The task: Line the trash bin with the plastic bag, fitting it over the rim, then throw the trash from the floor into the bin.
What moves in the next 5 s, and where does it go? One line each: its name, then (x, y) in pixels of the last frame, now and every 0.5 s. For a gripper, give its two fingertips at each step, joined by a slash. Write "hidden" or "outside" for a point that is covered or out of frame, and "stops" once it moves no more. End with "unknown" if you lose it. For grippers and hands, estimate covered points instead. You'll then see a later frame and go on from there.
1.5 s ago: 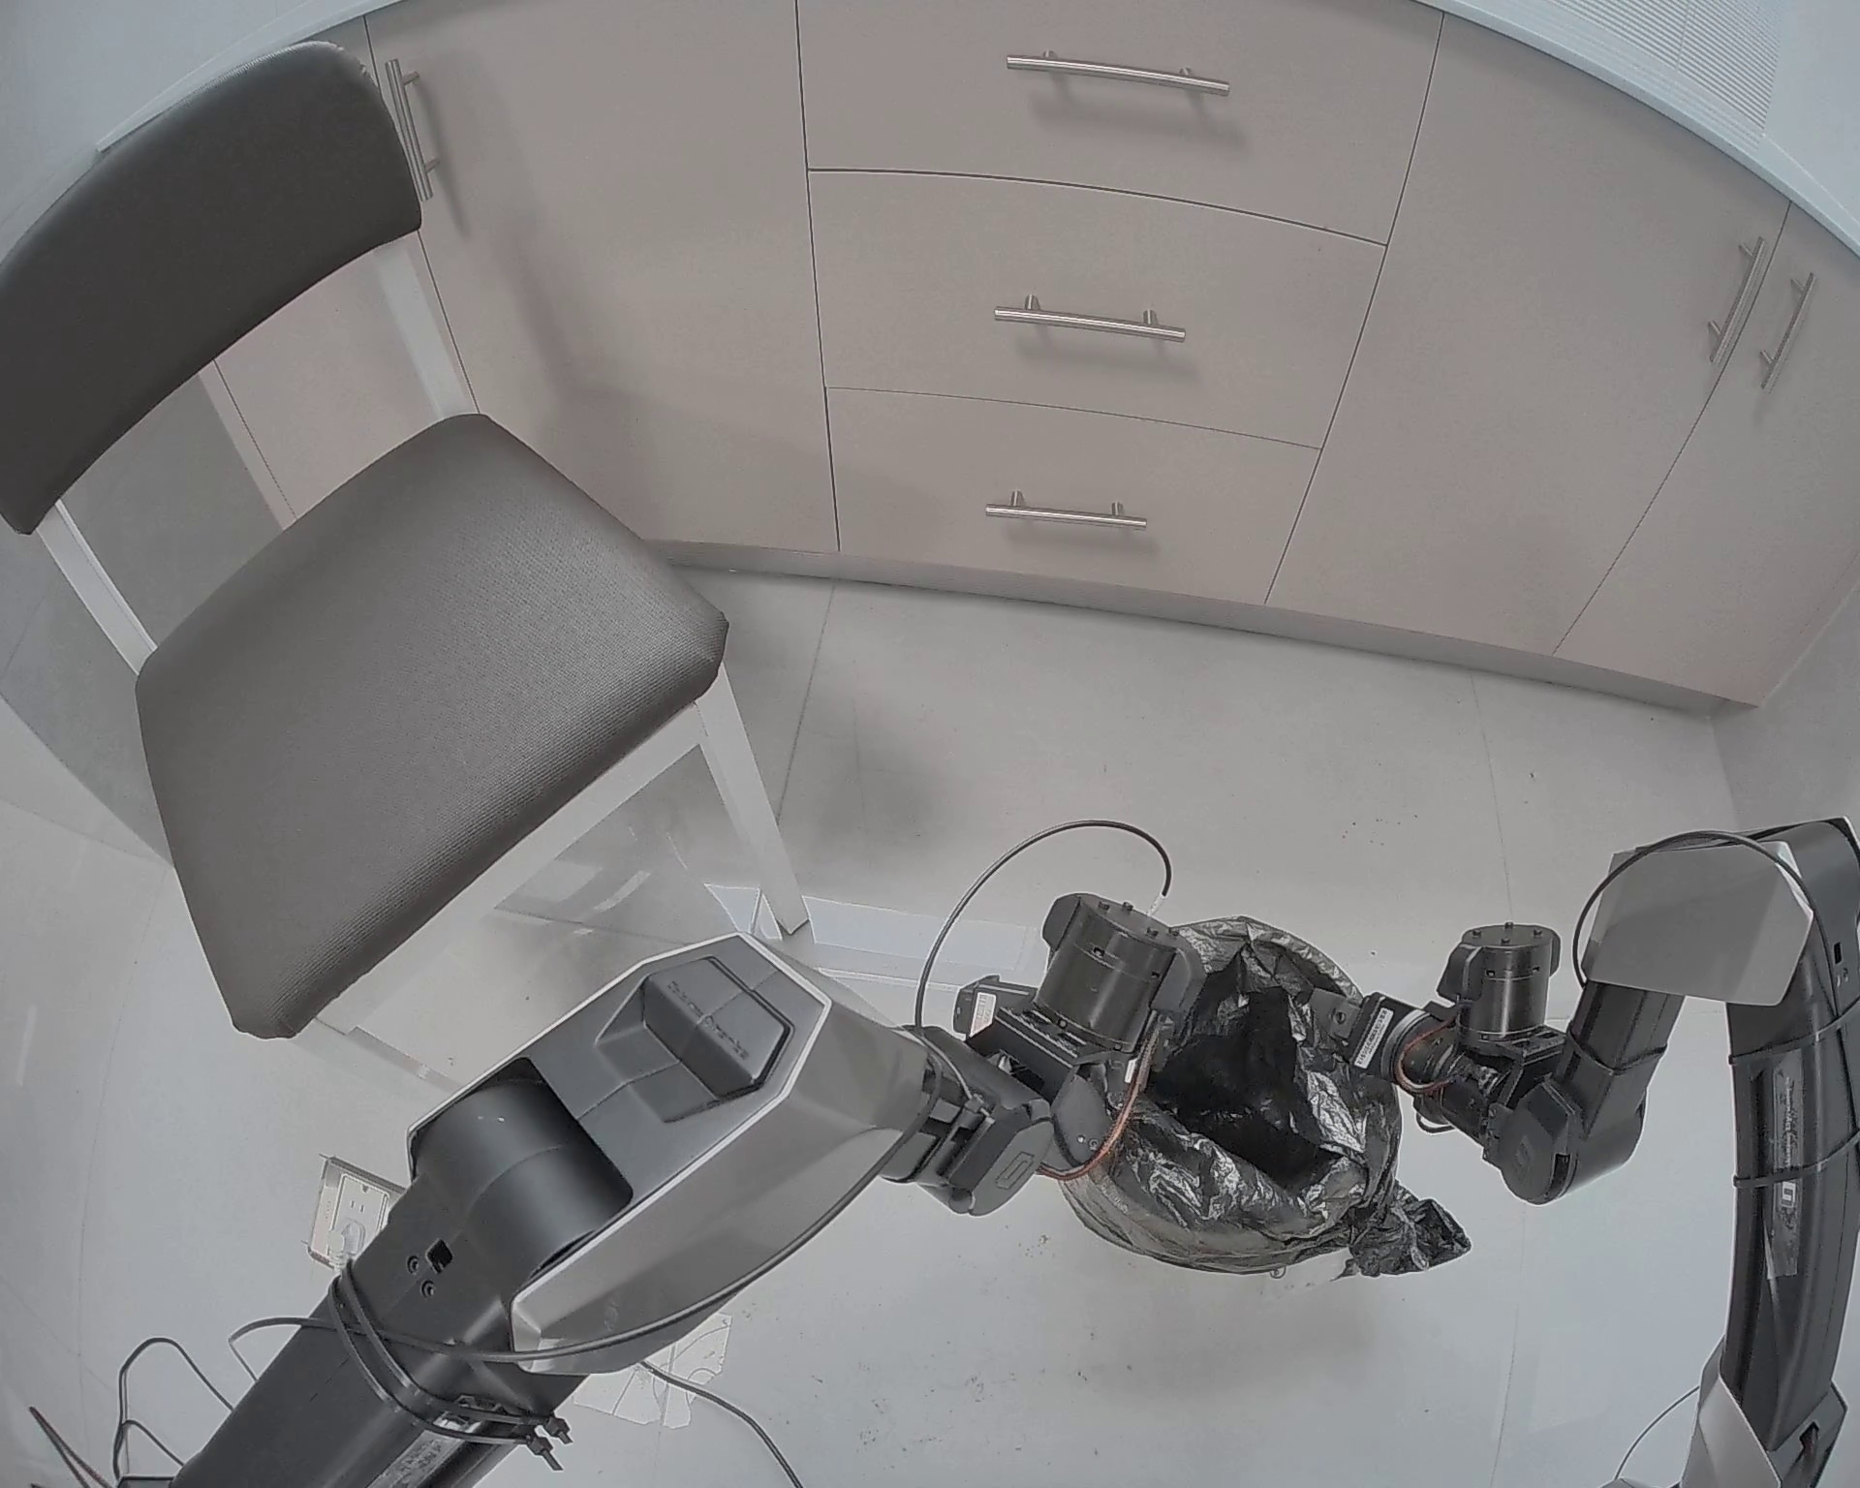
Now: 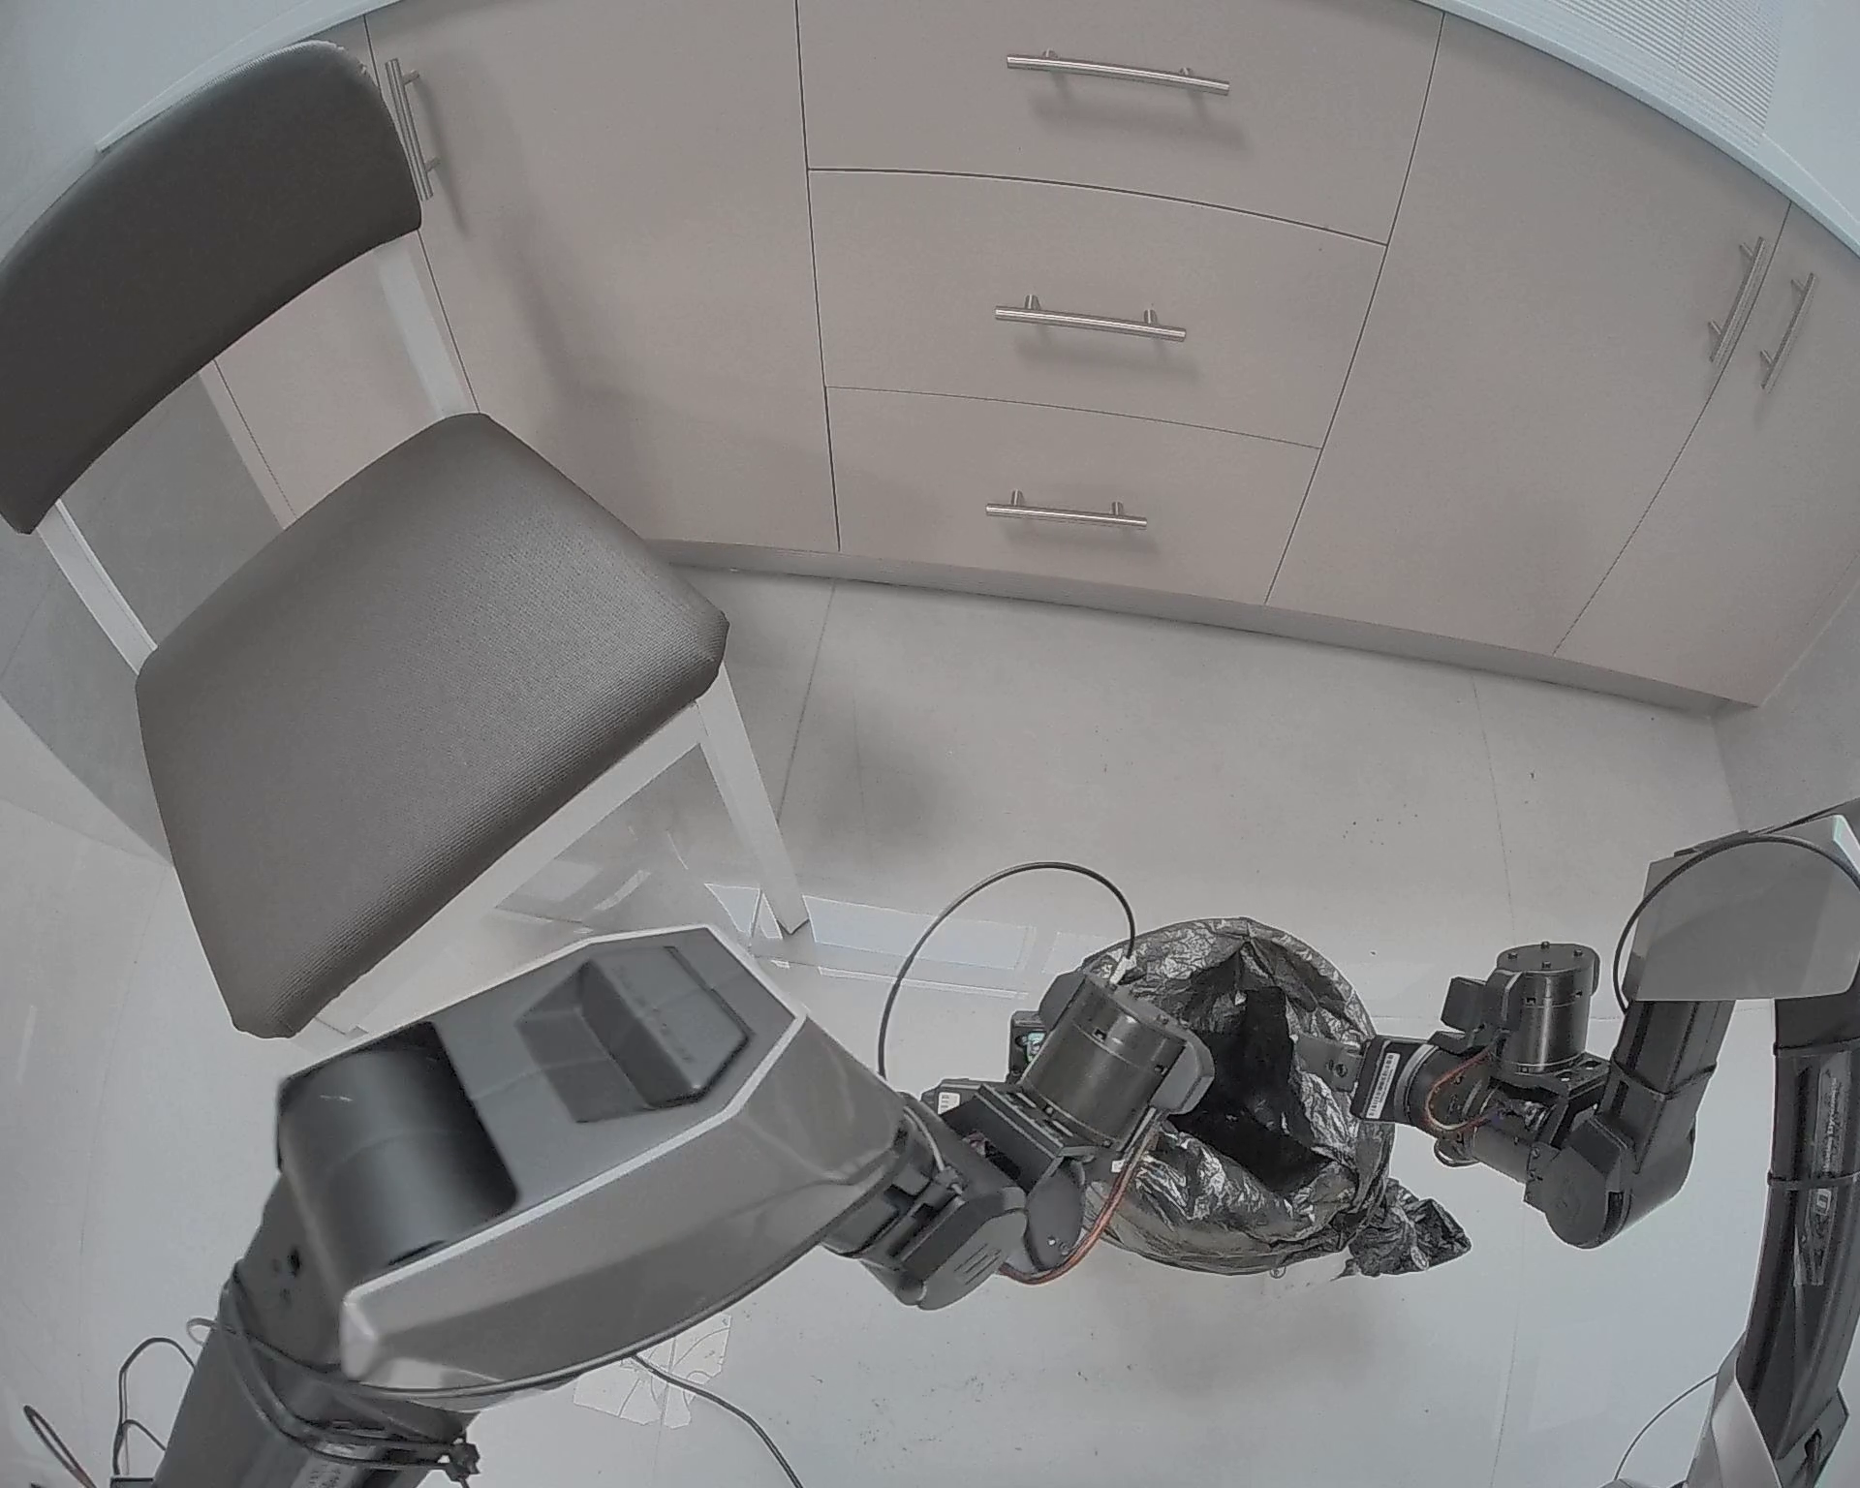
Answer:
robot's left gripper: (974, 1095)/(1126, 1102) (835, 1076)/(1025, 1073) (453, 962)/(637, 940) (73, 981)/(200, 966) outside/(30, 1179) outside/(55, 1196) (69, 1237)/(187, 1280) (80, 1245)/(202, 1294) (74, 1245)/(193, 1286) stops
robot's right gripper: (1307, 1037)/(1409, 1046) (1398, 1028)/(1501, 1032) (1506, 992)/(1611, 987) (1538, 975)/(1638, 965) (1504, 926)/(1598, 940) (1478, 930)/(1573, 943) (1448, 949)/(1541, 960) (1415, 986)/(1507, 995) (1387, 958)/(1477, 967) (1350, 999)/(1439, 1007) (1345, 1026)/(1435, 1035)

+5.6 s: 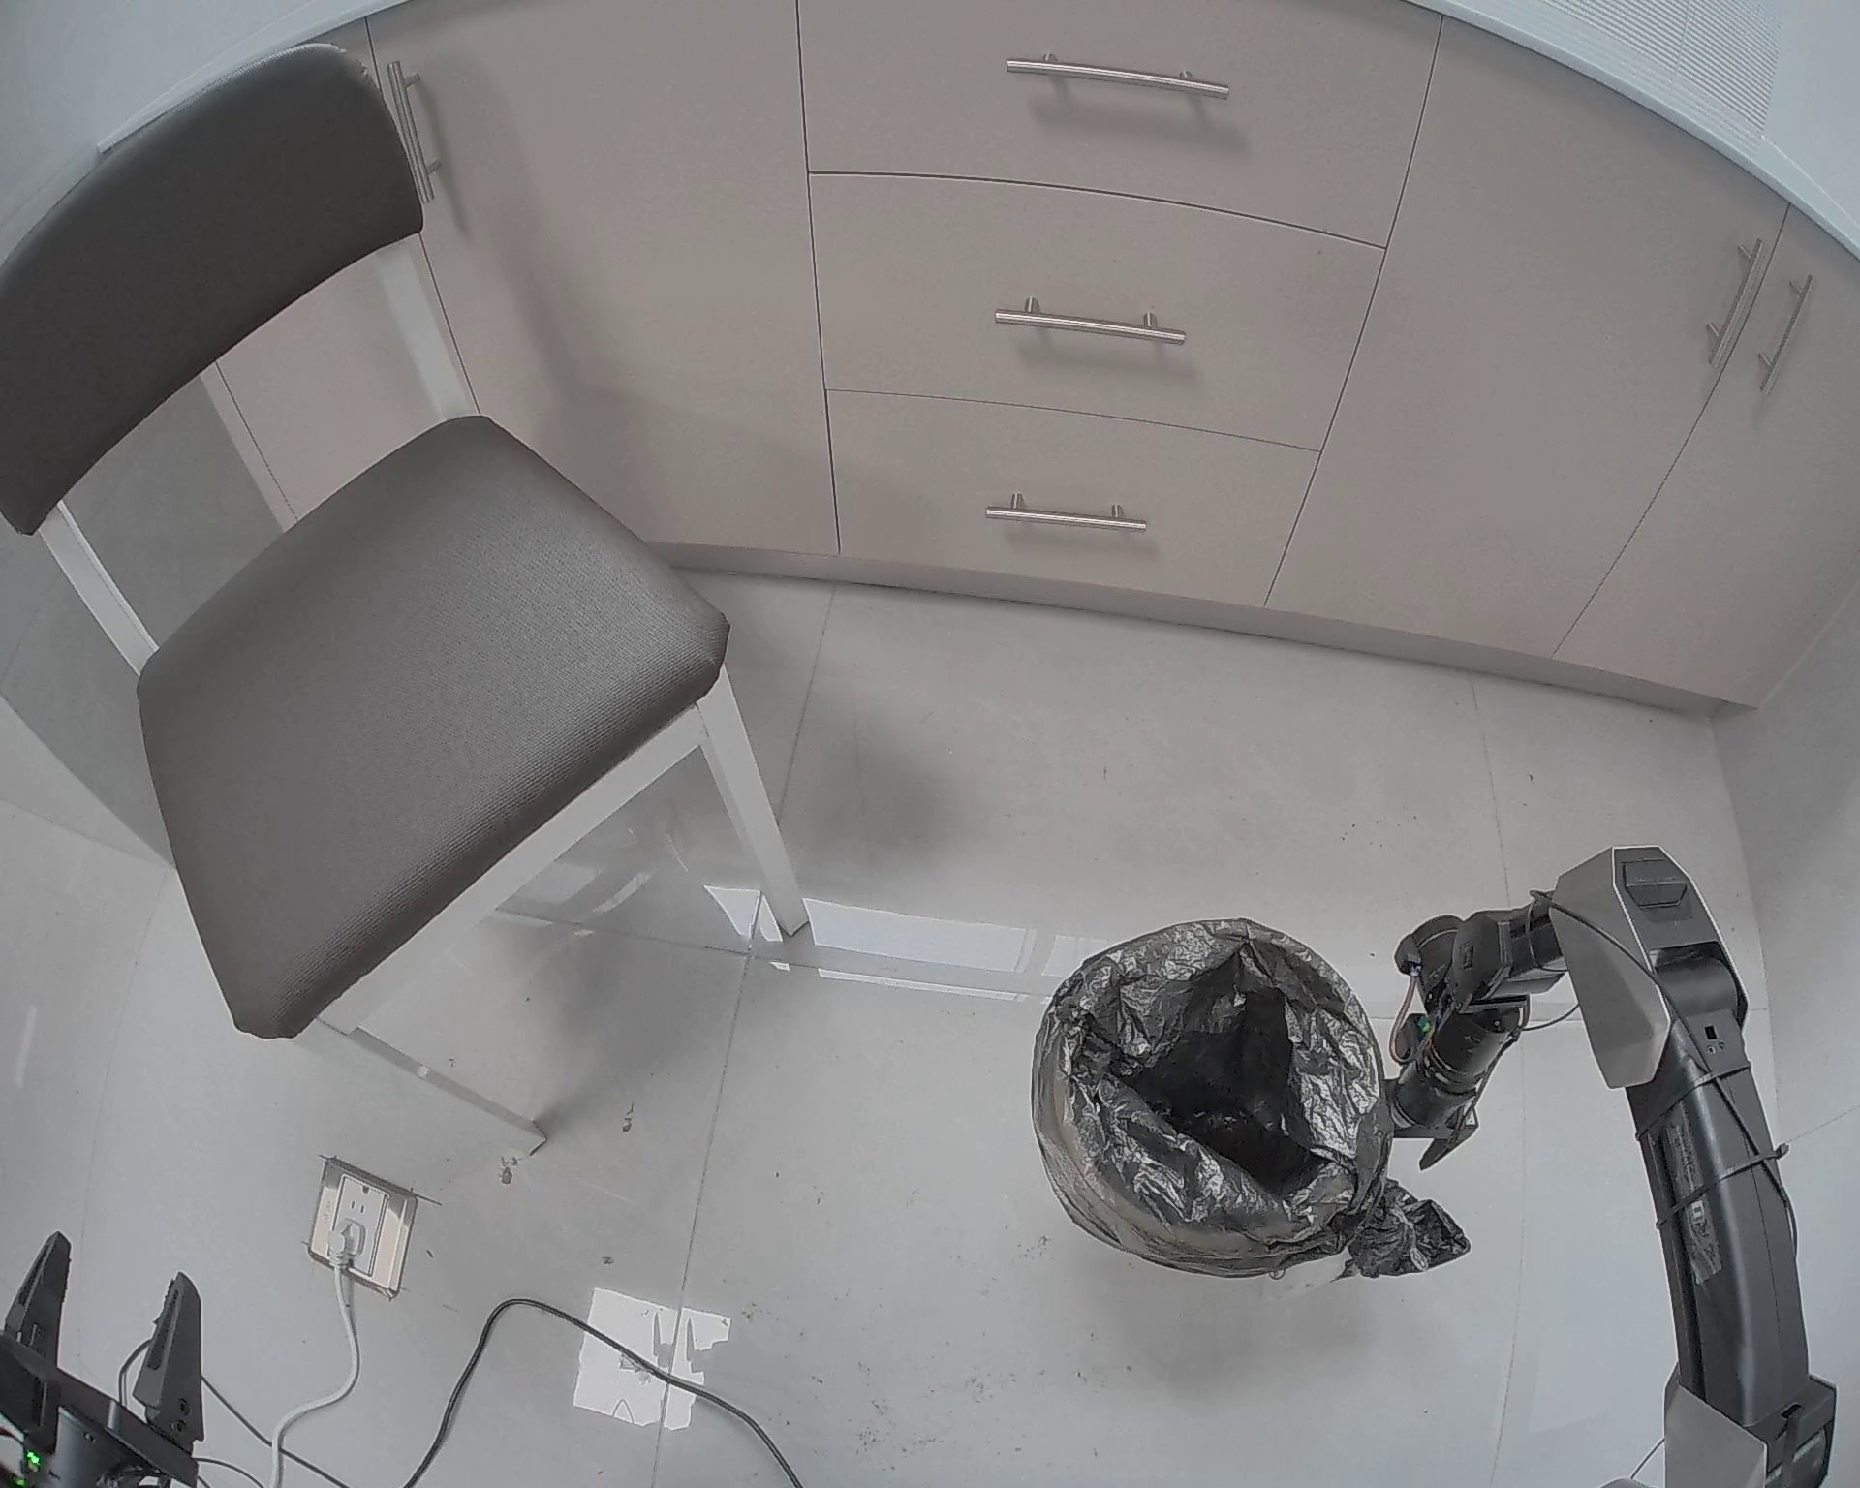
crumpled black and white trash: (1369, 1229) (1369, 1229) (1369, 1232) (1364, 1236) (1359, 1240) (1365, 1232) (1377, 1218) (1390, 1203) (1411, 1138) (1438, 1038) (1465, 938)
robot's left gripper: (72, 1245)/(188, 1282) (72, 1245)/(188, 1282) (72, 1245)/(188, 1282) (72, 1245)/(188, 1282) (73, 1245)/(189, 1282) (76, 1245)/(194, 1286) (117, 1254)/(251, 1333) (132, 1256)/(268, 1350) stops
robot's right gripper: (1332, 1159)/(1423, 1158) (1327, 1192)/(1419, 1187) (1336, 1246)/(1430, 1235) (1340, 1255)/(1425, 1244) (1381, 1252)/(1387, 1251) (1387, 1253)/(1392, 1252) (1389, 1248)/(1395, 1248) (1395, 1239)/(1401, 1238) (1493, 1143)/(1499, 1143) (1588, 983)/(1594, 983) (1547, 936)/(1554, 934)

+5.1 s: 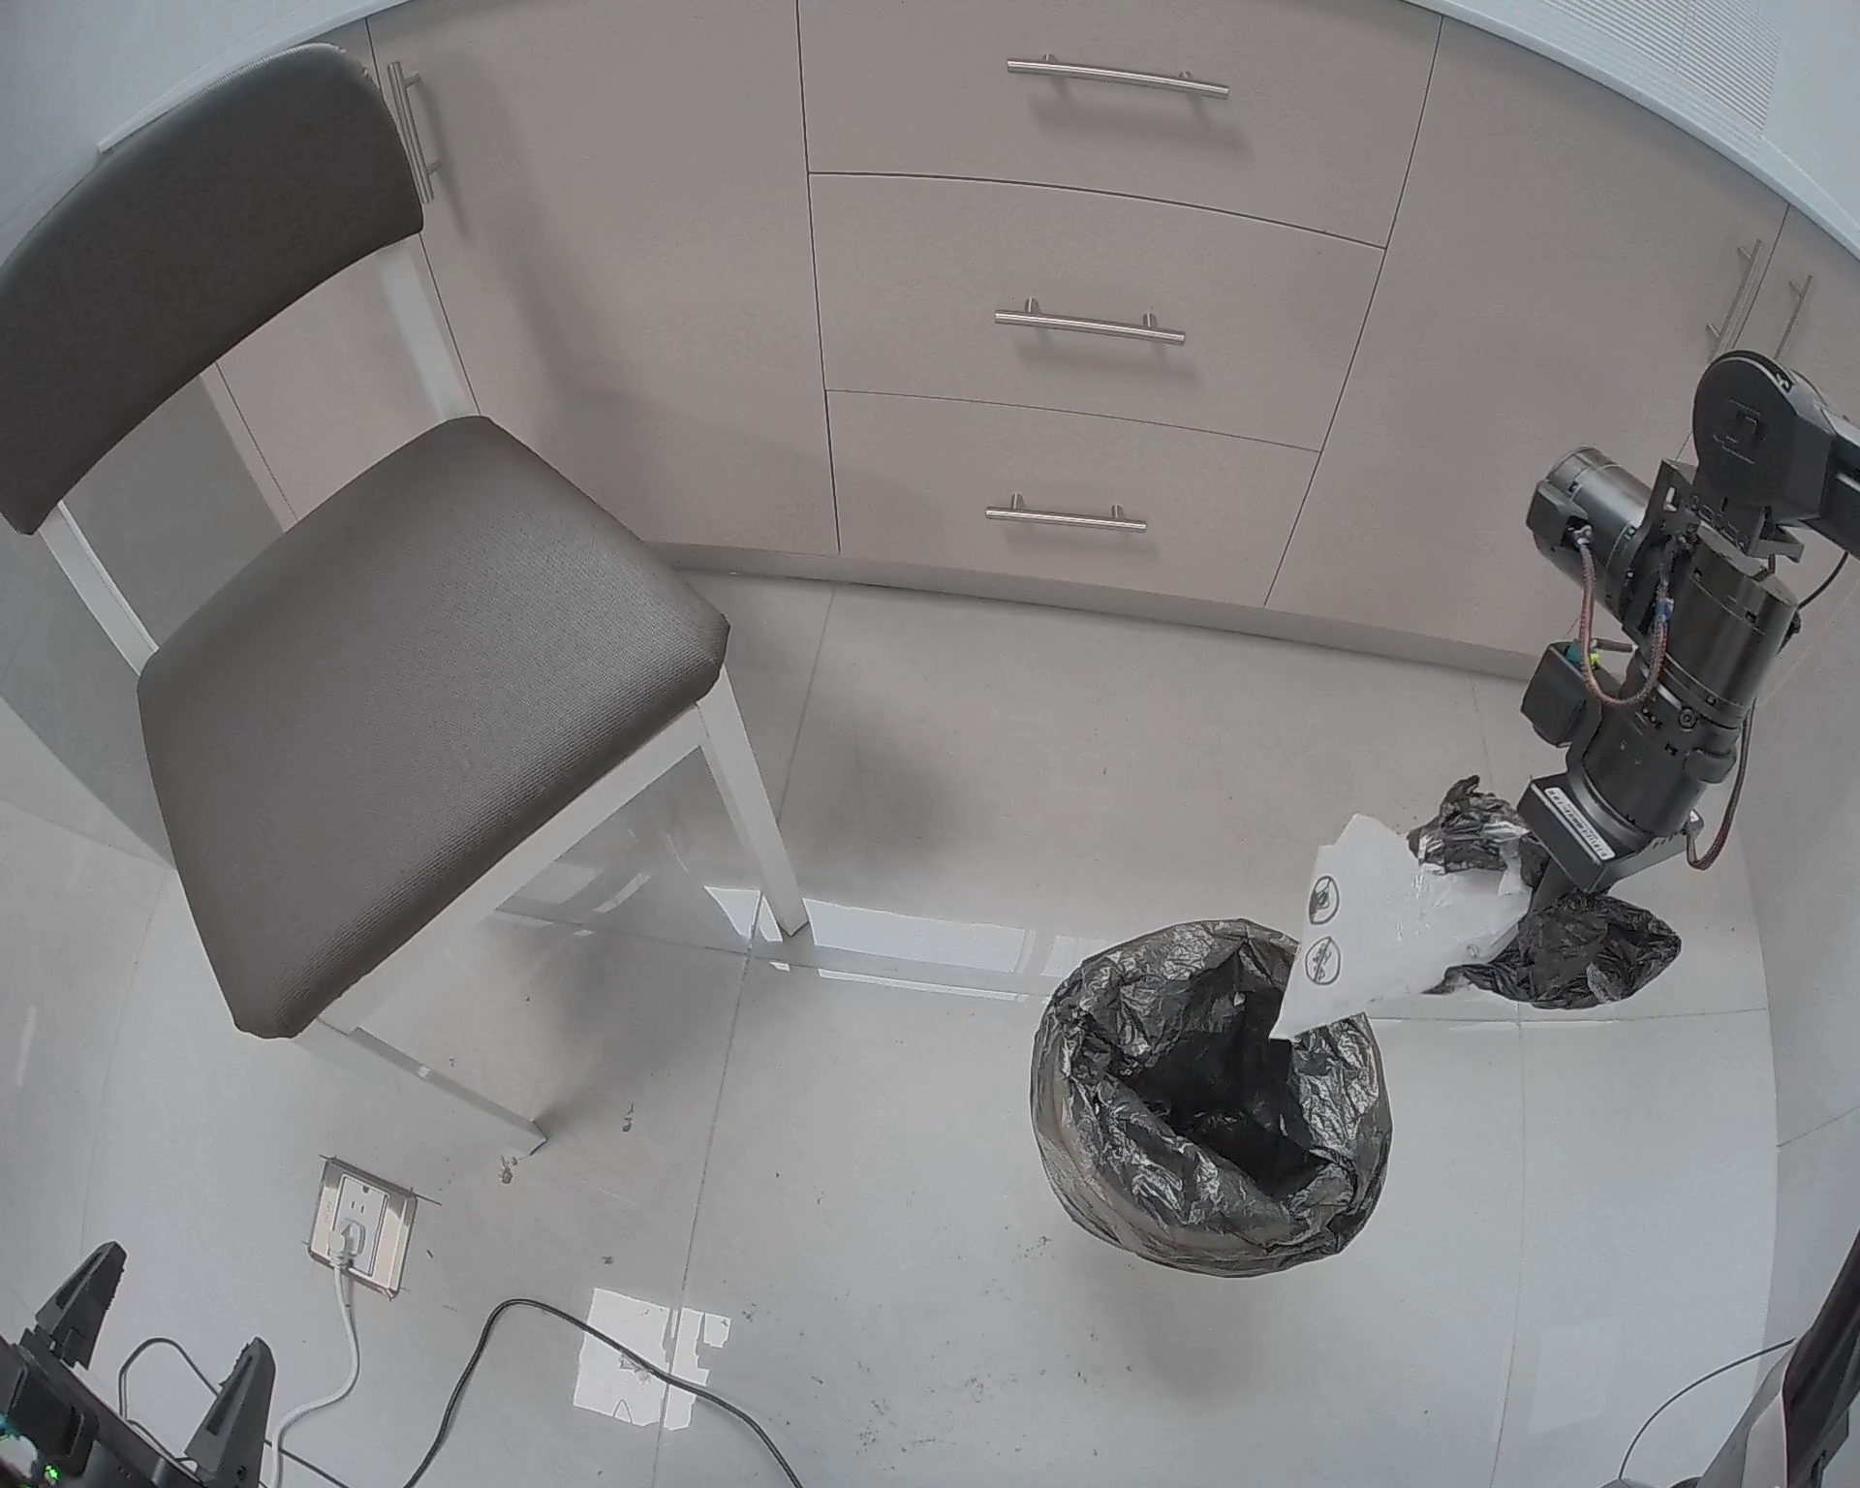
crumpled black and white trash: (1471, 918) (1378, 1062) (1299, 1153) (1224, 1110) (1206, 1070) (1197, 1090) (1199, 1098) (1200, 1103) (1202, 1108) stops
robot's right gripper: (1531, 944)/(1537, 941) (1416, 1053)/(1423, 1048) (1355, 1176)/(1362, 1172) (1282, 1055)/(1289, 1052) (1264, 1032)/(1271, 1027) (1233, 1077)/(1276, 1050) (1193, 1101)/(1313, 1028) (1236, 1076)/(1247, 1070) (1190, 1055)/(1196, 1052) (1201, 1063)/(1207, 1060) (1199, 1082)/(1204, 1079)

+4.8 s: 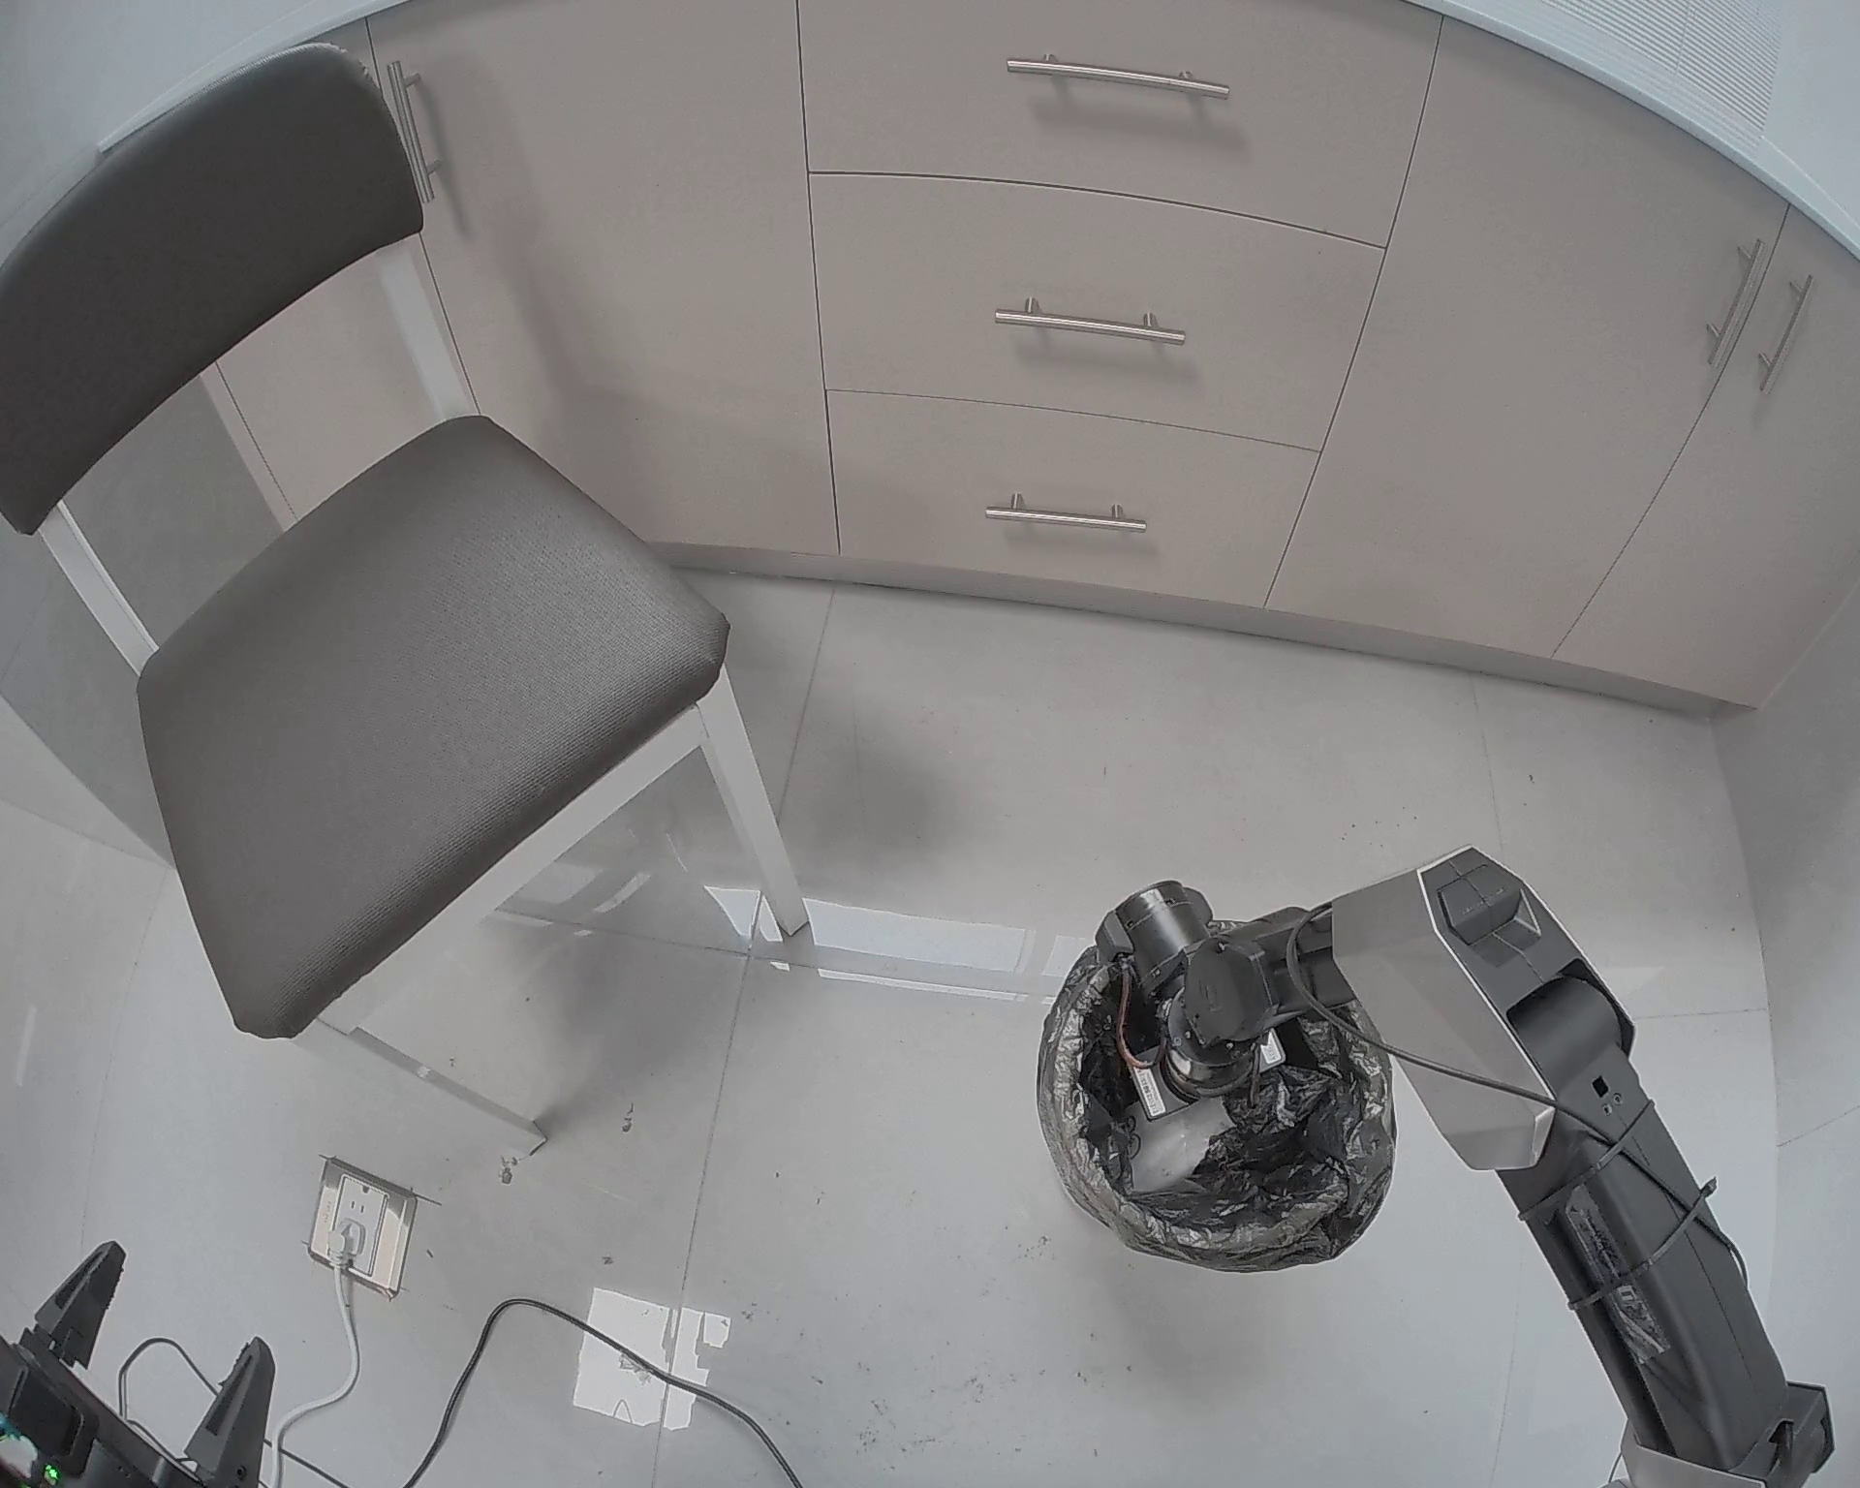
robot's right gripper: (1199, 1077)/(1204, 1074) (1203, 1055)/(1208, 1053) (1372, 1068)/(1377, 1064) (1667, 913)/(1673, 908) outside outside outside outside outside (1802, 1215)/(1807, 1211) (1812, 1211)/(1817, 1208)

